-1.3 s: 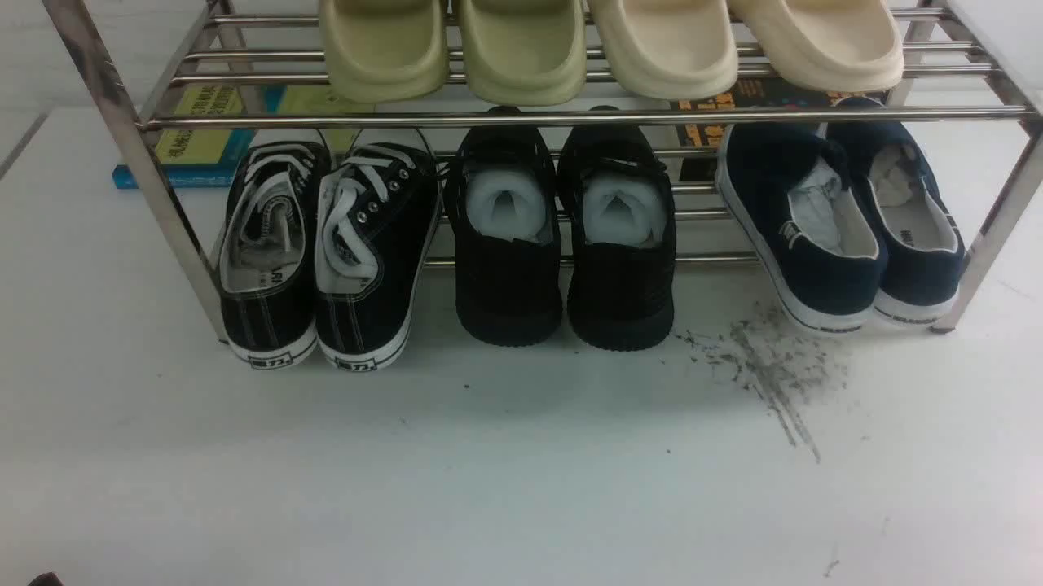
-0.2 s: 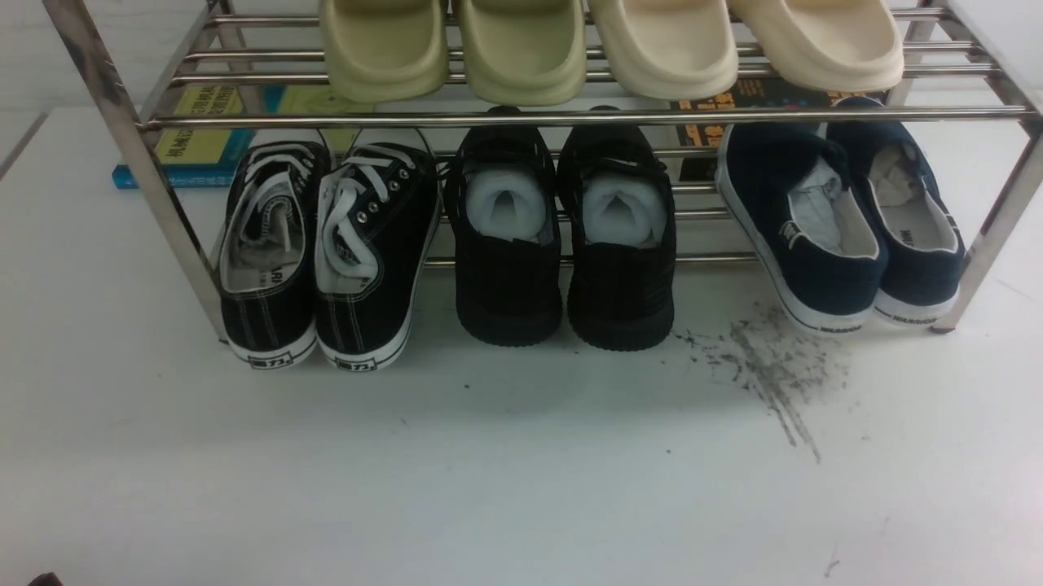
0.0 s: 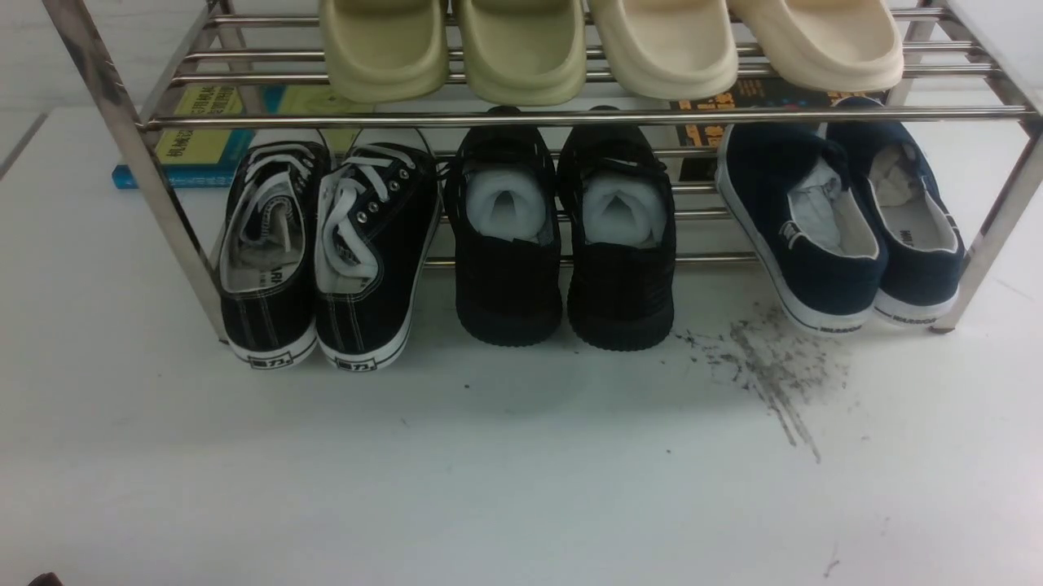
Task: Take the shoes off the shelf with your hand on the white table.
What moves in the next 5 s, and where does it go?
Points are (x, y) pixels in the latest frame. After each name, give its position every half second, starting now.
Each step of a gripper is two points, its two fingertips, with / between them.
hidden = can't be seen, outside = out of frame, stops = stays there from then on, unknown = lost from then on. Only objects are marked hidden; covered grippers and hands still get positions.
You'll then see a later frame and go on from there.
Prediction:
black knit sneaker: (618, 231) (618, 231) (618, 231) (618, 231) (618, 231) (618, 231) (618, 231) (618, 231) (618, 231) (618, 231) (646, 266)
robot's right gripper: outside outside outside outside outside (746, 427)/(749, 427) (548, 316)/(579, 300) (567, 222)/(619, 201) (585, 223)/(634, 216) (566, 256)/(612, 249) (600, 248)/(602, 248)

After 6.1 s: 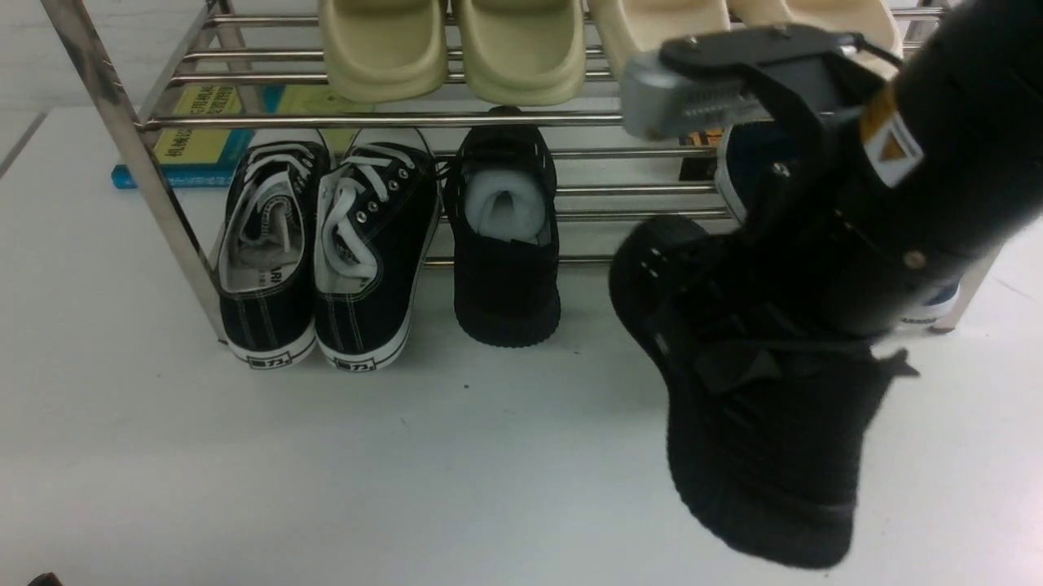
black knit sneaker: (750, 392) (756, 442) (732, 453) (722, 457) stops
black knit sneaker: (504, 230) (504, 230) (504, 230) (504, 230) (504, 230) (504, 230) (504, 230) (504, 230) (511, 232) (535, 256) (504, 325)
robot's right gripper: (709, 370)/(713, 369) (717, 492)/(721, 490) (675, 509)/(679, 507) (664, 534)/(681, 528) (639, 457)/(719, 422) (447, 323)/(517, 288) (427, 267)/(492, 230) (451, 264)/(516, 235) (470, 276)/(514, 257) (497, 274)/(499, 273) (449, 357)/(451, 356)

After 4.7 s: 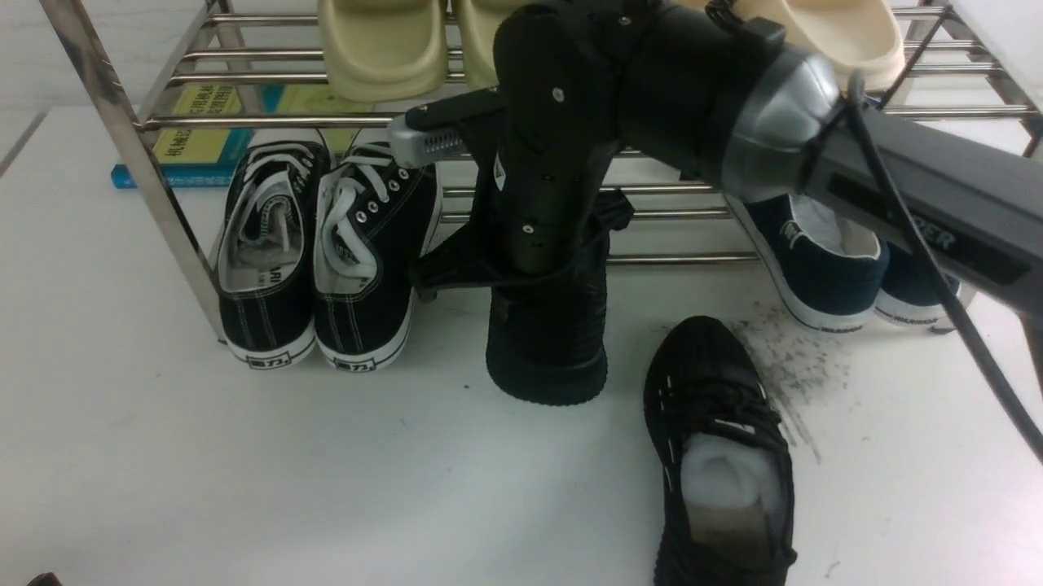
black knit sneaker: (546, 275) (476, 358) (613, 461) (602, 450) stops
robot's right gripper: (505, 305)/(507, 304) (428, 383)/(431, 381) (557, 474)/(560, 472) (572, 467)/(576, 465) (542, 476)/(572, 468) (572, 424)/(646, 395) (1012, 299)/(1012, 299) (939, 466)/(939, 465) (866, 582)/(867, 580) (873, 568)/(874, 564) outside

